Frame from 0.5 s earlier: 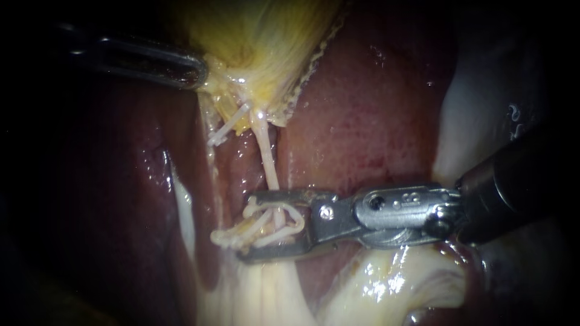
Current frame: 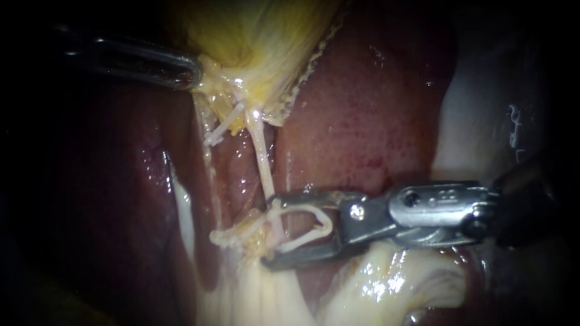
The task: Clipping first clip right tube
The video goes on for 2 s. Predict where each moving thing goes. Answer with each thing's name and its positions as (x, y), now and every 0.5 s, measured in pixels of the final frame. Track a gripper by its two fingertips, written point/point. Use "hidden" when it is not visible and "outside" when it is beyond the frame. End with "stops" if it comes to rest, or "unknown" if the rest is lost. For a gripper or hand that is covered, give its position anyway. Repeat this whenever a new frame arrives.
white surgical clip: (303, 225) (315, 206) (275, 220) (270, 224) (266, 227)
right gripper: (270, 200)/(264, 264) (288, 182)/(280, 239) (249, 200)/(237, 252) (241, 214)/(233, 248) (233, 228)/(228, 243)

